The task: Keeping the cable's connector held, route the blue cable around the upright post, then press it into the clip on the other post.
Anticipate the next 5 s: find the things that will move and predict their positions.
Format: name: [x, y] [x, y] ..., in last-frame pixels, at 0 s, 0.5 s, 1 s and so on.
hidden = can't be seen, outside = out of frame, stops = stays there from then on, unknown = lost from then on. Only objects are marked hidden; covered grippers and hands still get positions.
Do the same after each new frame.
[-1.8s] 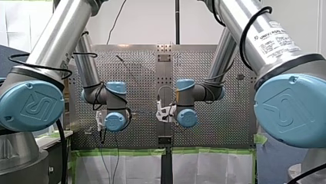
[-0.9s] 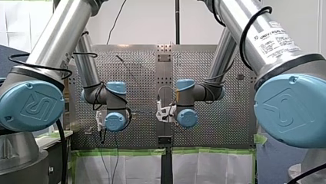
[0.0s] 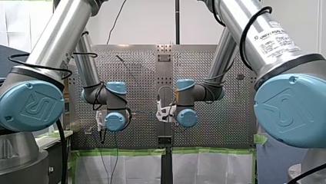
blue cable: [117, 144] [117, 144] [117, 144] [117, 144] [117, 144] [117, 144] [117, 144] [116, 145] [114, 145] [113, 144] [113, 138]
robot's right gripper: [175, 108] [175, 108] [175, 108] [175, 108] [175, 108] [175, 108] [175, 108] [175, 108] [175, 122] [176, 124] [174, 112]

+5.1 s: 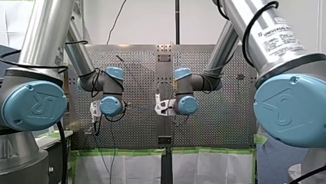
blue cable: [113, 137] [113, 129] [111, 122] [109, 115] [104, 109] [101, 106] [100, 105] [96, 106] [90, 108] [91, 110] [93, 113]
robot's left gripper: [123, 107] [123, 95] [124, 75] [120, 52] [119, 46] [117, 38] [114, 36] [109, 44] [111, 49] [112, 55] [112, 61]
robot's right gripper: [172, 109] [168, 86] [168, 64] [165, 57] [164, 46] [160, 46] [157, 42] [157, 45] [158, 52] [159, 53] [159, 58]

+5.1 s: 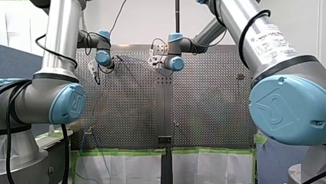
blue cable: [93, 113] [98, 114] [102, 112] [106, 110] [111, 110] [116, 111] [121, 112] [123, 113] [124, 114] [127, 116] [129, 118]
robot's left gripper: [112, 63] [113, 67] [115, 69] [115, 69] [117, 72] stops
robot's right gripper: [159, 60] [158, 69] [157, 81] [161, 97] [164, 109] [165, 124] [166, 137] [168, 142] [173, 147] [178, 151] [183, 154]

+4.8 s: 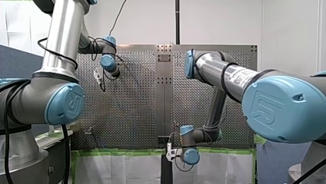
blue cable: [128, 118] [129, 118] [129, 117] [130, 115] [131, 114] [131, 113] [131, 112] [131, 111] [130, 111] stops
robot's left gripper: [118, 73] [118, 73] [118, 73] [117, 73] [118, 73] [119, 74] [120, 75] [121, 81] [116, 84] [112, 82] [107, 81]
robot's right gripper: [181, 154] [186, 157] [189, 163] [191, 149] [194, 149] [196, 146] [197, 143] stops

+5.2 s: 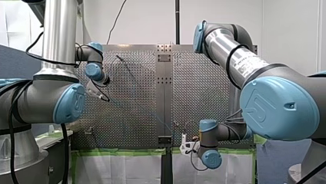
robot's left gripper: [107, 80] [111, 78] [110, 74] [107, 65] [107, 51] [109, 48] [109, 45] [115, 51] [116, 47] [113, 47] [111, 47]

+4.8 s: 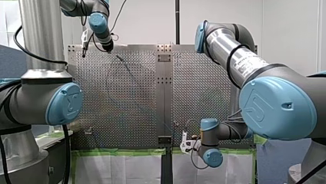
robot's left gripper: [111, 47] [111, 47] [119, 45] [131, 44] [138, 53] [136, 61] [137, 67] [136, 69] [134, 77] [132, 84] [131, 91]

